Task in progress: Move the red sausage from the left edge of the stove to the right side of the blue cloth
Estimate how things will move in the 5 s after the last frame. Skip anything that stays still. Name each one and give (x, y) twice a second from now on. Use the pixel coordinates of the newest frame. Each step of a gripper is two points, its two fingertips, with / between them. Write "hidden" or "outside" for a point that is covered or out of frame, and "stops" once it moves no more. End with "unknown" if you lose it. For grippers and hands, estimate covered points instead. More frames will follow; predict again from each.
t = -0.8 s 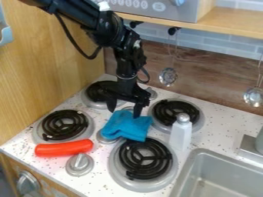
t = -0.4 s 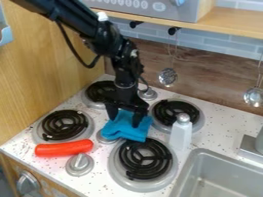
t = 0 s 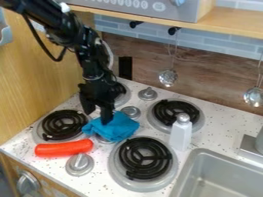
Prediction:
red sausage: (64, 149) (64, 149) (64, 149) (64, 149) (64, 149) (64, 149) (64, 147) (63, 148) (65, 131) (85, 113) (109, 109)
black robot gripper: (88, 114)/(105, 125) (69, 102)/(79, 115) (57, 107)/(60, 122) (52, 122)/(51, 138) (53, 134)/(50, 151) (57, 141)/(54, 159) (61, 144)/(59, 158) (63, 148)/(62, 158) (61, 132)/(68, 140) (80, 113)/(94, 119) (103, 110)/(118, 114)

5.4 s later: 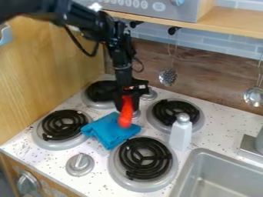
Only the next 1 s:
red sausage: (127, 107) (137, 116) (145, 118)
black robot gripper: (120, 111)/(135, 112) (122, 118)/(142, 115) (109, 111)/(135, 104)

